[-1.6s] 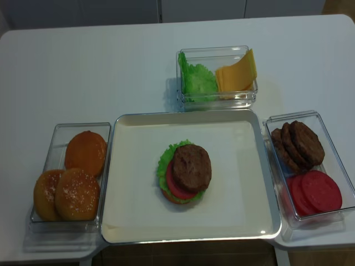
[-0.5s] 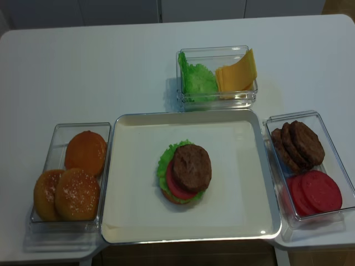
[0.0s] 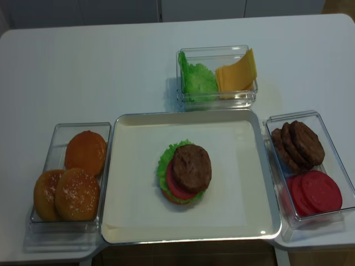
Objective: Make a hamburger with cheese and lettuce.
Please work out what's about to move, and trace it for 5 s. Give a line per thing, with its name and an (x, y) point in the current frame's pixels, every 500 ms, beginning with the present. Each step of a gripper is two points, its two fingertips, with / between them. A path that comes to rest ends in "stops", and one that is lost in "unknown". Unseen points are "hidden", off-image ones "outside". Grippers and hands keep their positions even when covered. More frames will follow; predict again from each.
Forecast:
yellow cheese slice: (240, 74) (240, 74) (240, 74) (240, 74) (240, 74) (240, 74) (241, 73) (242, 72) (247, 65) (253, 57) (256, 49)
black robot gripper: outside outside (314, 113)/(311, 99) (268, 59)/(267, 43) (254, 55)/(253, 45) (252, 59)/(251, 50) (252, 57)/(251, 53) (253, 54)/(252, 50) (255, 45)/(254, 41) (257, 34)/(256, 30) (260, 24)/(259, 20)

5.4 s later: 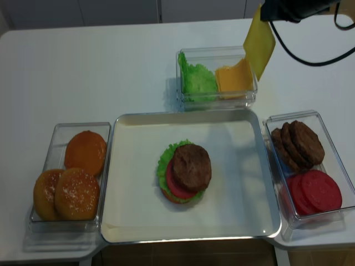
yellow cheese slice: (259, 43) (243, 62) (200, 109) (192, 134) (186, 155) (186, 160) (186, 165) (187, 169) (188, 169) stops
black robot gripper: (263, 17)/(262, 12) (245, 35)/(244, 30) (199, 81)/(197, 76) (189, 107)/(187, 102) (181, 128)/(179, 123) (181, 133)/(179, 129) (181, 139)/(179, 135) (182, 142)/(180, 139) (185, 141)/(183, 137) (186, 141)/(183, 137) (191, 139)/(186, 135)

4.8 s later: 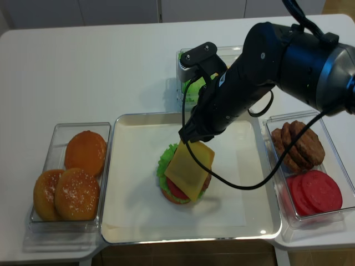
black robot gripper: (186, 141)/(183, 136) (197, 137)/(191, 133) (208, 133)/(199, 129) (227, 126)/(214, 124) (277, 146)/(267, 137) (327, 167)/(321, 151) outside outside outside outside outside

